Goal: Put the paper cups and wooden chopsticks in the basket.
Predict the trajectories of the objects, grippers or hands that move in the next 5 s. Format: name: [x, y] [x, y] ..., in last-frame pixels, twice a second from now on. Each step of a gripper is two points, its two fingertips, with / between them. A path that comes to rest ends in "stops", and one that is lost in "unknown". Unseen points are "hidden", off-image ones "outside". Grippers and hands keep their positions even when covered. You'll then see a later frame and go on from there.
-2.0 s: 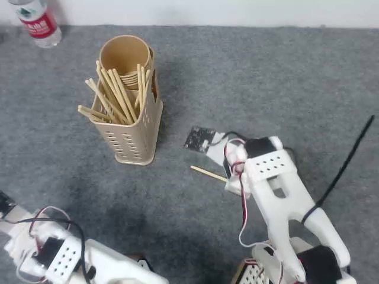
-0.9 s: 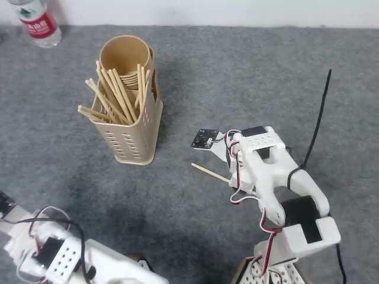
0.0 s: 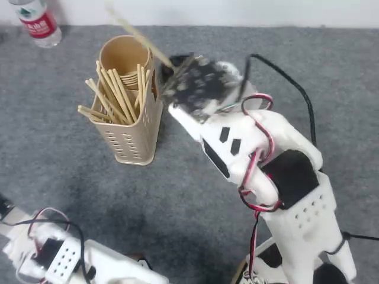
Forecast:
wooden chopstick: [144, 40] [99, 38] [78, 35] [96, 59] [119, 104] [136, 104] [166, 83] [217, 75] [216, 93] [208, 92] [207, 92]
beige plastic basket: [129, 111] [129, 111] [129, 111] [129, 111] [133, 111] [148, 105] [180, 87] [234, 88] [237, 107] [231, 108] [230, 110]
stack of brown paper cups: [126, 66] [126, 66] [126, 66] [126, 66] [136, 68] [162, 64] [209, 55] [277, 70] [267, 82] [256, 82] hidden
bundle of wooden chopsticks: [119, 102] [119, 102] [119, 102] [119, 102] [127, 103] [147, 97] [182, 76] [232, 67] [228, 88] [221, 90] [220, 91]
left gripper: [28, 240]/[36, 231] [28, 240]/[36, 231] [28, 240]/[36, 231] [28, 240]/[36, 231] [28, 240]/[36, 231] [28, 240]/[36, 231] [28, 240]/[36, 231] [28, 240]/[36, 231] [28, 240]/[36, 231] [28, 232]/[37, 223] [30, 193]/[43, 183]
right gripper: [164, 63]/[170, 57] [110, 54]/[117, 49] [81, 50]/[89, 43] [93, 59]/[101, 54] [117, 102]/[123, 96] [144, 135]/[148, 126] [159, 107]/[166, 100] [197, 96]/[206, 89] [193, 111]/[203, 102] [195, 89]/[208, 80] [255, 46]/[280, 43]

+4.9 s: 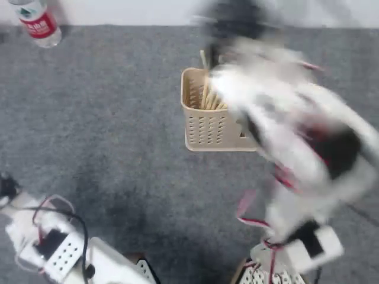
left gripper: [27, 218]/[39, 207] [65, 124]/[82, 118] [104, 99]/[120, 97] [96, 118]/[113, 116] [98, 143]/[118, 141] [102, 163]/[118, 163] [105, 184]/[118, 184] [111, 197]/[121, 197] [115, 199]/[124, 197] stops
right gripper: [212, 45]/[232, 35] [342, 73]/[373, 82] [330, 118]/[354, 122] [301, 132]/[321, 134] [275, 148]/[288, 147] [271, 167]/[283, 166] [267, 185]/[278, 185] [265, 196]/[275, 196] stops

